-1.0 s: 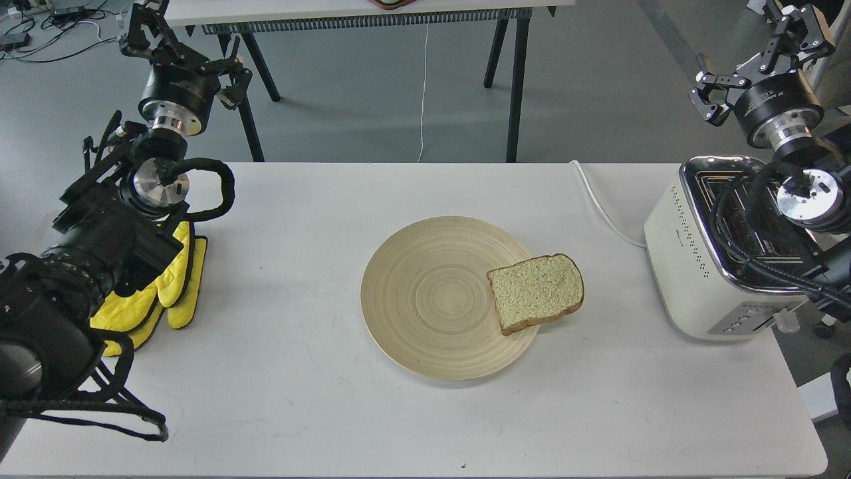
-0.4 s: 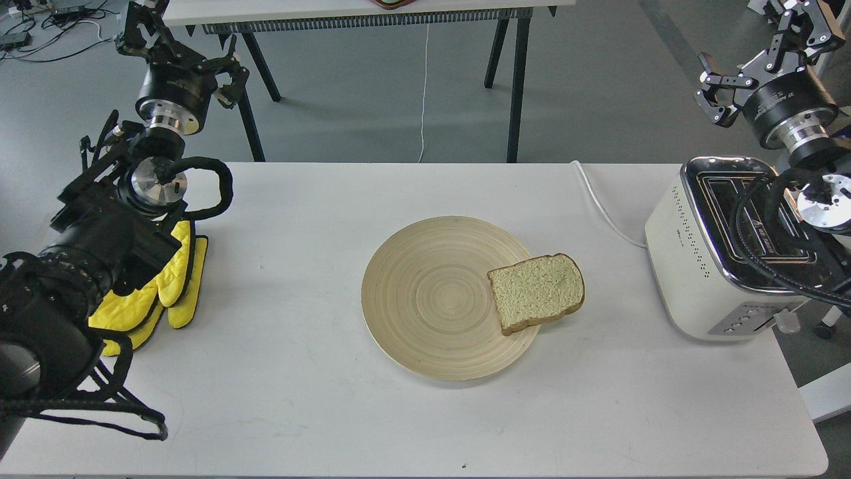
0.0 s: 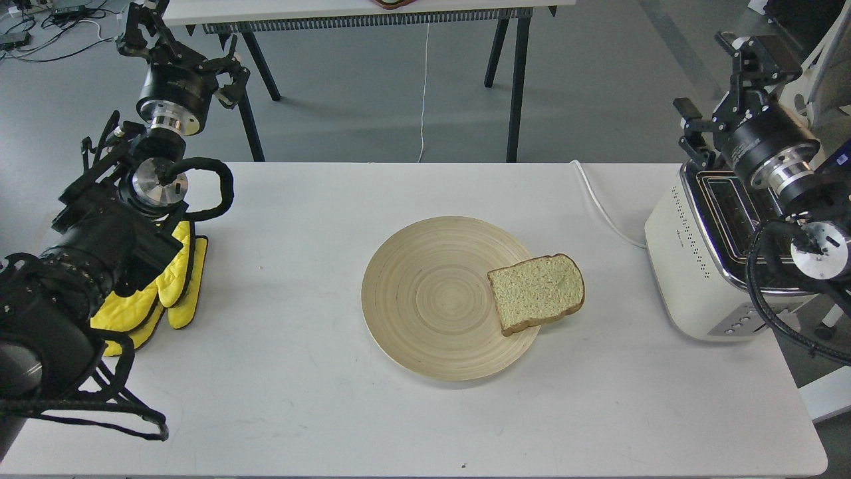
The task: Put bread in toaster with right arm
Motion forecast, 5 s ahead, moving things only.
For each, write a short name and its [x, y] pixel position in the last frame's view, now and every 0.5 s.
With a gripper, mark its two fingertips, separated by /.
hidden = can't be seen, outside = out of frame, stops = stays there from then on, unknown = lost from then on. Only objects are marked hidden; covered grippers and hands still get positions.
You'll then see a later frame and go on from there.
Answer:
slice of bread: [536, 293] [536, 293] [536, 293] [536, 293] [536, 288] [563, 251] [731, 151] [782, 170] [775, 194] [757, 207] [733, 218]
robot's right gripper: [728, 33]/[687, 93] [677, 115]/[655, 166] [667, 172]/[663, 213] [610, 258]/[619, 290] [562, 272]/[567, 281] [584, 251]/[584, 251] [778, 112]/[779, 112] outside [838, 166]/[841, 167] [770, 158]/[813, 172] outside/[779, 63]

